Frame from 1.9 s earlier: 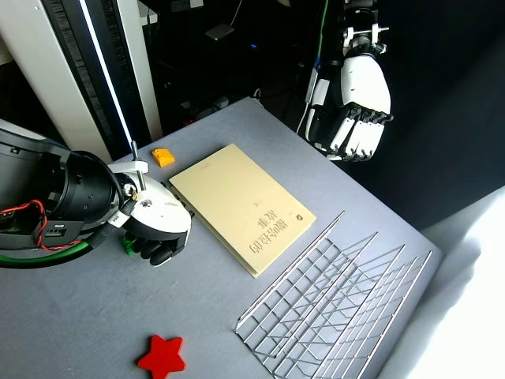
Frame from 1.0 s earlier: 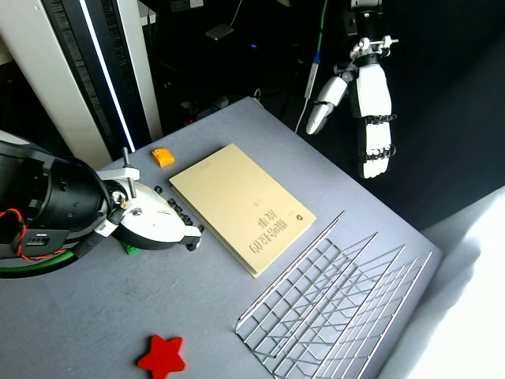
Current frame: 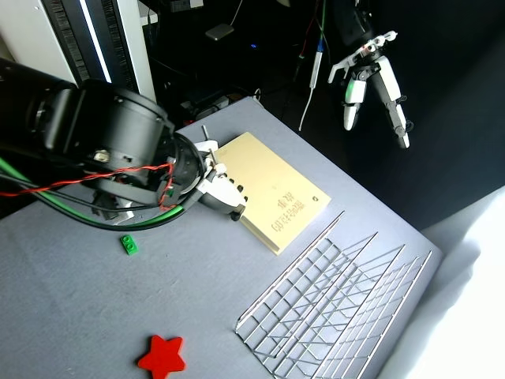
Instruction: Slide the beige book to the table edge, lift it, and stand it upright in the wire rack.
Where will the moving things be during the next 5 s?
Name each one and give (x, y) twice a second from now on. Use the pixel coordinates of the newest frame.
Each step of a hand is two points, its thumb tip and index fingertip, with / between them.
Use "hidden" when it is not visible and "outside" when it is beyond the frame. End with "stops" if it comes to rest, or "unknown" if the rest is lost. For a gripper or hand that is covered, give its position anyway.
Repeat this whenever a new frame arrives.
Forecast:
beige book: (263, 189) (276, 176) (284, 168) (290, 161) (295, 156) (299, 154) stops
left robot hand: (180, 188)/(215, 185) (197, 172)/(230, 170) (206, 164)/(239, 161) (214, 155)/(245, 152) (219, 148)/(250, 147) (224, 144)/(254, 143) (227, 141)/(257, 141) (219, 145)/(250, 145) (209, 155)/(246, 157) (199, 168)/(242, 174) (177, 185)/(223, 193)
right robot hand: (348, 130)/(404, 148) (351, 126)/(391, 144) (347, 136)/(367, 157) (336, 137)/(355, 159) (341, 135)/(358, 158) (340, 135)/(360, 159) (336, 137)/(358, 160) (332, 141)/(353, 160) (328, 146)/(348, 162) (326, 150)/(344, 164) (325, 150)/(342, 164)

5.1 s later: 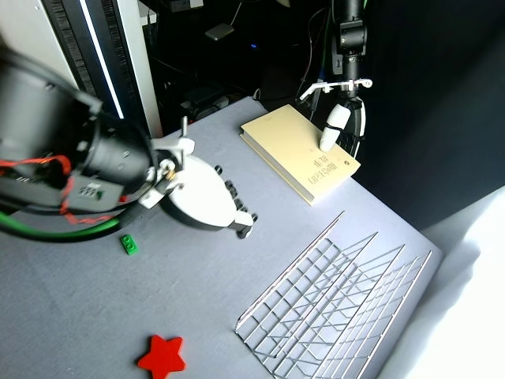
beige book: (300, 152) (301, 149) (307, 149) (324, 147) (366, 142) (425, 115) (441, 100) (440, 97) (438, 97) (430, 93) (408, 84)
left robot hand: (172, 188)/(219, 197) (158, 193)/(207, 213) (152, 198)/(189, 241) (145, 199)/(172, 257) (147, 204)/(175, 265) (66, 167)/(69, 228) (43, 159)/(46, 221) (108, 195)/(128, 257) (150, 223)/(184, 281) (160, 230)/(197, 287) (164, 231)/(203, 288)
right robot hand: (324, 150)/(342, 164) (324, 147)/(341, 161) (329, 145)/(347, 158) (344, 136)/(363, 150) (377, 121)/(400, 134) (425, 94)/(454, 109) (437, 76)/(466, 100) (435, 73)/(463, 100) (434, 72)/(463, 102) (429, 70)/(460, 94) (412, 68)/(444, 86)

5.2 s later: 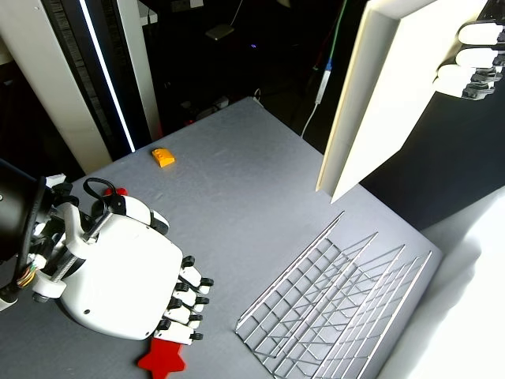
beige book: (397, 80) (382, 76) (368, 73) (377, 110) (386, 148) (395, 184) (405, 219) (388, 227) (378, 235) (367, 244) (358, 250)
left robot hand: (166, 231)/(206, 289) (170, 229)/(211, 288) (170, 229)/(211, 288) (170, 228)/(212, 288) (170, 228)/(212, 288) (167, 229)/(212, 287) (163, 233)/(211, 287) (150, 233)/(200, 288) (142, 233)/(195, 291) (134, 234)/(191, 294) (129, 234)/(189, 296)
right robot hand: (403, 67)/(436, 84) (393, 66)/(429, 81) (384, 65)/(425, 76) (385, 97)/(422, 117) (386, 129)/(419, 158) (389, 155)/(424, 188) (393, 176)/(434, 209) (380, 187)/(421, 223) (371, 198)/(410, 232) (361, 210)/(399, 241) (353, 218)/(389, 249)

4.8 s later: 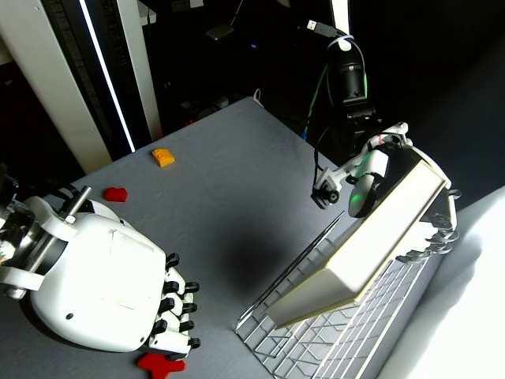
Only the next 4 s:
beige book: (361, 249) (353, 253) (350, 253) (345, 249) (349, 246) (354, 242) stops
left robot hand: (129, 234)/(189, 296) (129, 234)/(189, 296) (129, 234)/(189, 296) (128, 235)/(189, 297) (128, 231)/(189, 294) (128, 227)/(190, 290) (130, 219)/(194, 283) (128, 211)/(196, 277) (128, 204)/(196, 272)
right robot hand: (355, 216)/(393, 246) (350, 221)/(383, 253) (347, 221)/(380, 253) (342, 220)/(369, 268) (367, 189)/(403, 256) (392, 158)/(437, 243) (419, 124)/(476, 211) (431, 99)/(500, 149) (421, 93)/(496, 125)

